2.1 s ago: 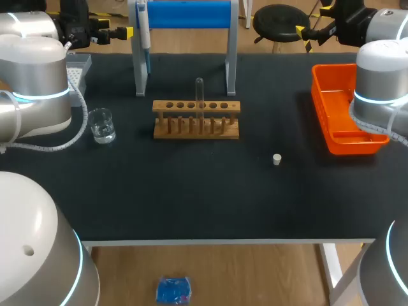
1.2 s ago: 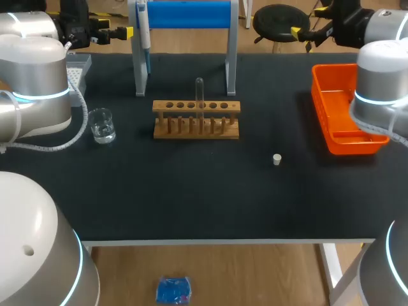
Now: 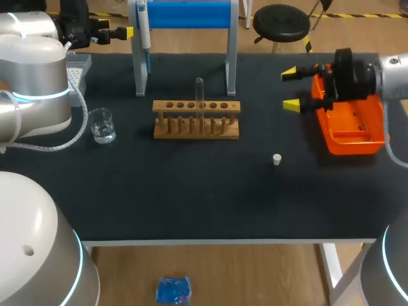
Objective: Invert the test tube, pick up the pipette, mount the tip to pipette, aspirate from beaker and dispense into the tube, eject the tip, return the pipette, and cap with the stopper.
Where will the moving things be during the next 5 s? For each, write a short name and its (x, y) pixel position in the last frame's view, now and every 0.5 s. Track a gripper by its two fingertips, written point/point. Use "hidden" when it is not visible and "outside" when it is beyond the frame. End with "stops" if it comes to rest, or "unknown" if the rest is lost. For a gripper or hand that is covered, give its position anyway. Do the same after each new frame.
robot's left gripper: (110, 23)/(131, 29) (110, 23)/(131, 29) (110, 23)/(131, 29) (116, 26)/(137, 35) (140, 50)/(159, 65) (152, 74)/(169, 93) (149, 81)/(165, 100) stops
robot's right gripper: (281, 104)/(279, 79) (270, 115)/(264, 90) (266, 114)/(261, 89) (266, 114)/(261, 89) (266, 114)/(261, 89) (266, 114)/(261, 89) (266, 114)/(261, 89) (266, 114)/(261, 89) (241, 110)/(236, 86) (218, 102)/(212, 79) (206, 101)/(199, 80)

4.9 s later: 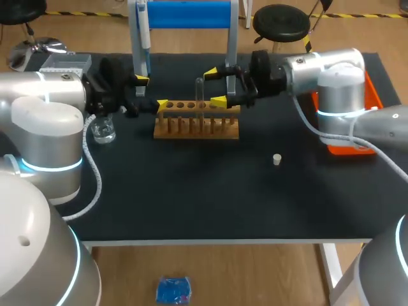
clear glass test tube: (200, 102) (200, 102) (200, 102) (201, 103) (202, 101) (203, 98) (202, 95) (203, 90) (205, 85) (211, 80) (218, 78)
robot's right gripper: (209, 101)/(202, 79) (197, 105)/(190, 85) (193, 100)/(189, 91) (191, 98)/(190, 93) (193, 95)/(192, 91) (194, 92)/(192, 87) (194, 87)/(192, 82) (193, 83)/(192, 78) (194, 76)/(192, 71) (202, 64)/(200, 59) (206, 63)/(205, 58)

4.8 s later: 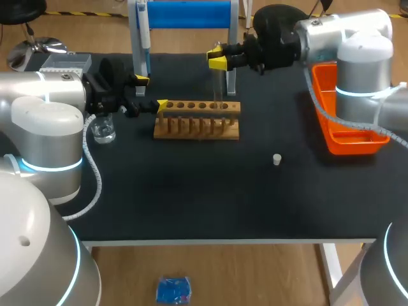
clear glass test tube: (218, 77) (218, 78) (218, 78) (221, 85) (226, 94) stops
robot's left gripper: (149, 82)/(166, 101) (149, 82)/(166, 101) (149, 82)/(166, 101) (149, 82)/(166, 101) (149, 82)/(166, 101) (149, 82)/(166, 101) (149, 82)/(166, 101) (149, 82)/(166, 101) (151, 80)/(167, 101) (157, 80)/(168, 110) (148, 73)/(152, 108)
robot's right gripper: (206, 63)/(205, 58) (206, 63)/(204, 58) (204, 51)/(203, 50) (208, 59)/(208, 62) (213, 67)/(213, 73) (210, 70)/(210, 77) stops

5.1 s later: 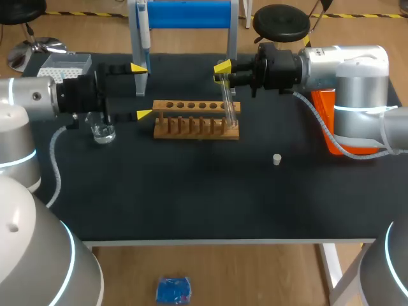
robot's left gripper: (147, 73)/(152, 108) (169, 69)/(169, 106) (180, 77)/(174, 109) (200, 83)/(189, 107) (217, 87)/(209, 111) (231, 90)/(226, 117) (239, 93)/(236, 120) (240, 99)/(237, 111) stops
robot's right gripper: (212, 71)/(211, 77) (212, 71)/(211, 77) (212, 71)/(211, 77) (212, 71)/(211, 77) (212, 71)/(211, 77) (212, 71)/(211, 77) (212, 71)/(211, 77) (212, 71)/(211, 77) (212, 70)/(212, 76) (212, 68)/(211, 79) (213, 59)/(211, 87)

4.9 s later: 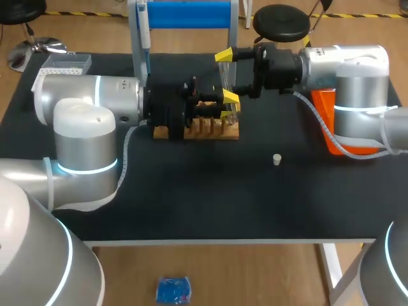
clear glass test tube: (228, 92) (228, 92) (228, 92) (228, 92) (228, 92) (228, 92) (228, 92) (223, 87) (215, 80) (212, 76) (212, 75)
robot's left gripper: (239, 103)/(238, 109) (239, 103)/(238, 109) (239, 102)/(238, 109) (239, 102)/(238, 109) (239, 102)/(238, 109) (239, 102)/(238, 108) (239, 102)/(238, 108) (238, 101)/(237, 107) (230, 76)/(229, 84) (228, 71)/(228, 80) (228, 70)/(228, 79)
robot's right gripper: (213, 60)/(211, 87) (217, 56)/(214, 81) (250, 67)/(244, 77) (252, 81)/(248, 73) (252, 105)/(249, 82) (255, 108)/(249, 86) (253, 114)/(246, 92) stops

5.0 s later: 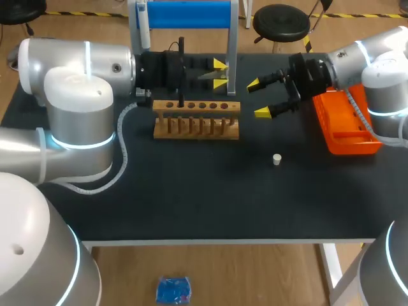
clear glass test tube: (212, 75) (207, 77) (206, 76) (211, 77) (211, 75) (207, 72) (203, 71) (202, 74) (202, 77) (202, 79) (202, 81)
robot's left gripper: (228, 70)/(228, 79) (219, 59)/(221, 67) (214, 52)/(217, 58) (218, 53)/(221, 58) (218, 50)/(221, 55) (214, 47)/(217, 53) (209, 46)/(211, 51) (209, 50)/(211, 55) (205, 52)/(207, 56) (207, 52)/(209, 56) (208, 54)/(210, 58)

